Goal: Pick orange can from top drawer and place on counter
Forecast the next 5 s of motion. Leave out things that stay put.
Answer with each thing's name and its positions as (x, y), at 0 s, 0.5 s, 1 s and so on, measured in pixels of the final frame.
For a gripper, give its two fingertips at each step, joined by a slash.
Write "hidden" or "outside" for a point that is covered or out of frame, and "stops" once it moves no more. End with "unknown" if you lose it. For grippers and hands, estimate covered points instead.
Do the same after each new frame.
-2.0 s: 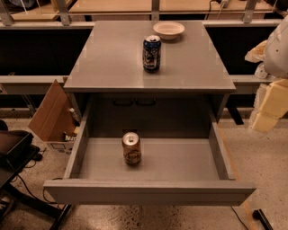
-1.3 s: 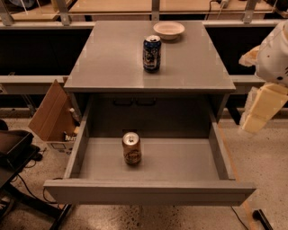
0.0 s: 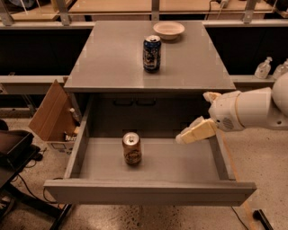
orange soda can: (132, 148) (132, 148) (132, 148) (132, 148) (132, 148) (132, 148) (132, 148) (128, 149) (122, 146) (114, 122) (109, 82)
robot gripper with yellow fingers: (178, 140)/(205, 95) (175, 138)/(203, 94) (168, 147)/(194, 102) (155, 156)/(175, 111) (141, 166)/(157, 120) (133, 164)/(146, 125) (125, 161)/(136, 130) (117, 154)/(126, 134) (110, 150)/(119, 131) (99, 125)/(110, 105) (92, 83)/(104, 65)

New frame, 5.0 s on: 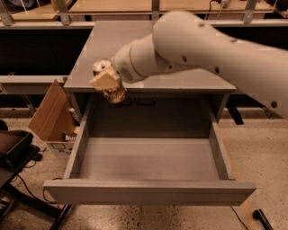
orange soda can: (109, 82) (106, 43) (90, 41) (71, 49) (71, 52) (88, 51) (101, 53) (100, 58) (100, 60) stops
robot gripper with yellow fingers: (92, 83)/(104, 65) (87, 43)/(98, 25) (71, 38)/(83, 23) (54, 42)/(68, 31) (57, 44)/(70, 34) (75, 43)/(86, 34) (89, 45)/(98, 35) (88, 51)/(96, 41) (87, 53)/(96, 42) (86, 53)/(95, 42) (82, 52)/(96, 39)

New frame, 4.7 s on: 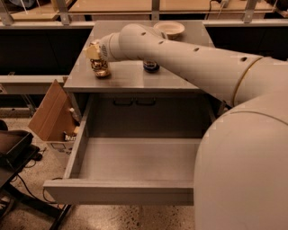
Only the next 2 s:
robot gripper with yellow fingers: (86, 53)/(95, 42) (80, 52)/(97, 38) (74, 51)/(98, 35) (91, 29)/(113, 18) (108, 7)/(128, 1)

